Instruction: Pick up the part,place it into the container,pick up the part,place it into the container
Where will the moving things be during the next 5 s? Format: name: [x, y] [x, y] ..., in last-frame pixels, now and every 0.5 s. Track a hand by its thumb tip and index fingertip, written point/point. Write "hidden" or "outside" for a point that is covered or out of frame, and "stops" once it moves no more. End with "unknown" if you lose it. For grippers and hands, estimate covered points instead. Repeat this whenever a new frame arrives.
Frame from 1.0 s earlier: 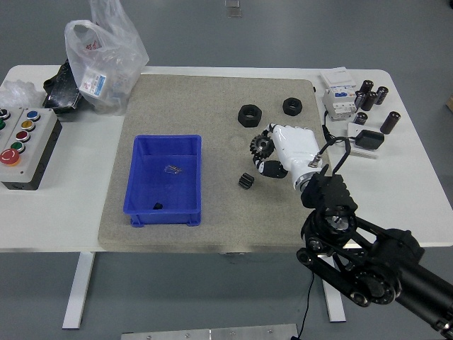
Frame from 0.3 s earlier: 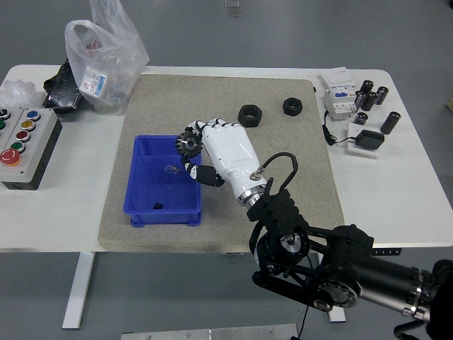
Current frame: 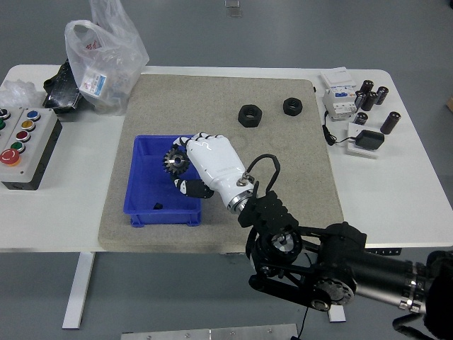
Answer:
large black gear: [176, 162] [137, 188] [132, 189] stops
small black gear: hidden [246, 181] [246, 181] [246, 181] [245, 178] [221, 175] [168, 179] [168, 185] [172, 179] stops
blue plastic bin: [164, 180] [145, 183] stops
white five-fingered robot hand: [173, 176]/[174, 146] [176, 181]/[174, 130] [251, 179]/[263, 134] [241, 190]/[250, 155] [239, 188]/[244, 166] [217, 183]/[219, 166] [167, 188]/[164, 168] [166, 188]/[158, 159] [215, 150]/[215, 123] [299, 130]/[305, 113] [358, 131]/[368, 114]

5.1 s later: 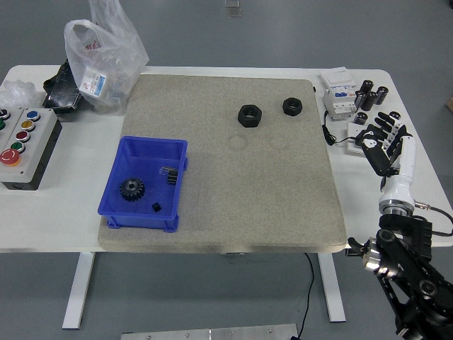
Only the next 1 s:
white five-fingered robot hand: [368, 132]/[379, 114] [360, 140]/[370, 121] [355, 137]/[361, 121]

